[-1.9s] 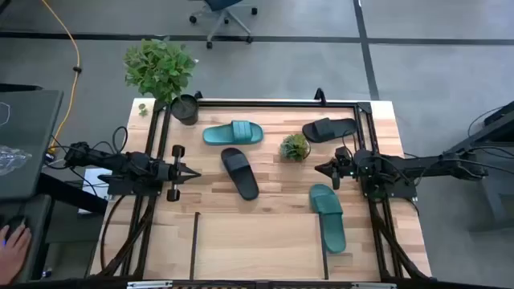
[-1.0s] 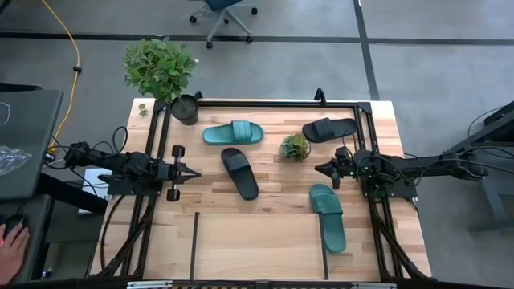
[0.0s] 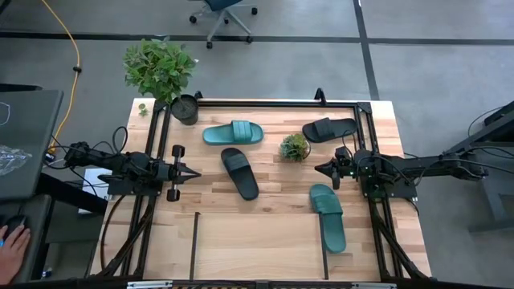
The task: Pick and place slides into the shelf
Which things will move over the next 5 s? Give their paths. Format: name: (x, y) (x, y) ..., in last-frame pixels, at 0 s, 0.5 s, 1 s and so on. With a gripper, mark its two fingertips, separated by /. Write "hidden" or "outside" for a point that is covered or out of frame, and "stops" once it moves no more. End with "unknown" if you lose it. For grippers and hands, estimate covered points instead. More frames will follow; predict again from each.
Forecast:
robot's right gripper: (314, 168)/(314, 168) (314, 168)/(314, 168) (314, 168)/(314, 168) (314, 168)/(314, 168) (314, 168)/(314, 168) (314, 168)/(314, 168) (314, 168)/(314, 168) (317, 152)/(317, 152) (324, 131)/(324, 131) (334, 123)/(334, 123) (334, 121)/(335, 122)

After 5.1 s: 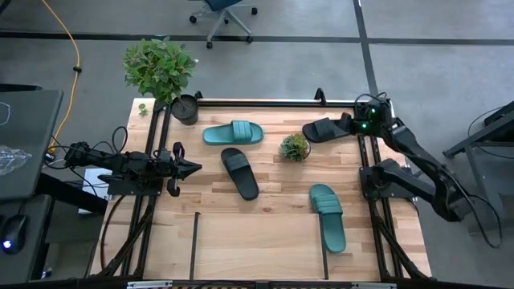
robot's right gripper: (333, 122)/(335, 123) (329, 119)/(332, 120) (328, 121)/(334, 123) (328, 124)/(335, 126) (328, 126)/(335, 127) (328, 130)/(336, 131) (334, 129)/(342, 130) (332, 131)/(339, 133) (328, 129)/(335, 132) (327, 128)/(333, 130) (328, 129)/(331, 130)

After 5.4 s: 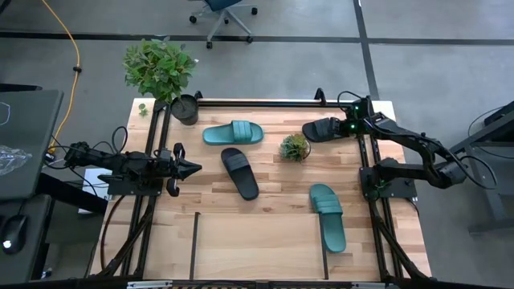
black slide sandal: (328, 129) (332, 123) (331, 117) (317, 118) (303, 118) (300, 146) (298, 181) (299, 207) (302, 226) (304, 241) (304, 240)
robot's right gripper: (330, 131)/(330, 131) (333, 122)/(333, 122) (334, 113)/(334, 113) (324, 113)/(324, 113) (311, 112)/(311, 112) (295, 136)/(295, 136) (305, 182)/(305, 182) (309, 210)/(309, 210) (305, 233)/(305, 233) (311, 243)/(311, 243) (310, 243)/(310, 243)

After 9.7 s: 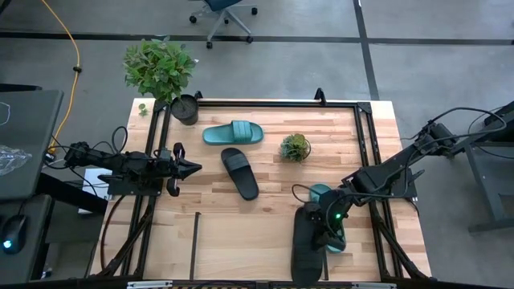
robot's left gripper: (202, 167)/(202, 167) (202, 167)/(202, 167) (202, 166)/(202, 166) (199, 159)/(199, 159) (203, 152)/(203, 152) (218, 159)/(218, 159) (228, 161)/(228, 162) (230, 156)/(230, 156) (234, 151)/(235, 154) stops
robot's right gripper: (313, 249)/(312, 245) (303, 217)/(303, 213) (291, 176)/(293, 173) (289, 169)/(291, 166) (283, 165)/(284, 162) (277, 168)/(278, 164) (277, 168)/(278, 165) (277, 170)/(278, 167) (277, 172)/(278, 168) (278, 178)/(279, 174) (279, 182)/(279, 178)

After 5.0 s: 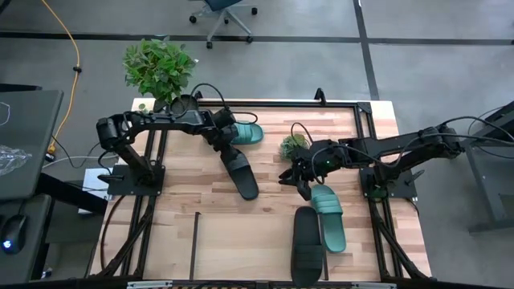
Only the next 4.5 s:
black slide sandal: (240, 173) (241, 176) (242, 178) (243, 178) (243, 180) (244, 181) (245, 178) (246, 173) (253, 147) (264, 131)
robot's left gripper: (231, 153)/(235, 158) (231, 157)/(235, 161) (235, 161)/(238, 164) (235, 162)/(238, 165) (236, 165)/(238, 169) (237, 167)/(238, 168) (238, 168)/(238, 169) (241, 158)/(241, 158) (246, 139)/(246, 139) (256, 129)/(256, 129)
robot's right gripper: (279, 182)/(279, 178) (279, 184)/(280, 180) (280, 184)/(280, 180) (279, 183)/(280, 179) (280, 183)/(280, 178) (280, 181)/(281, 177) (280, 182)/(281, 178) (280, 182)/(281, 178) (285, 163)/(286, 159) (292, 148)/(292, 144)

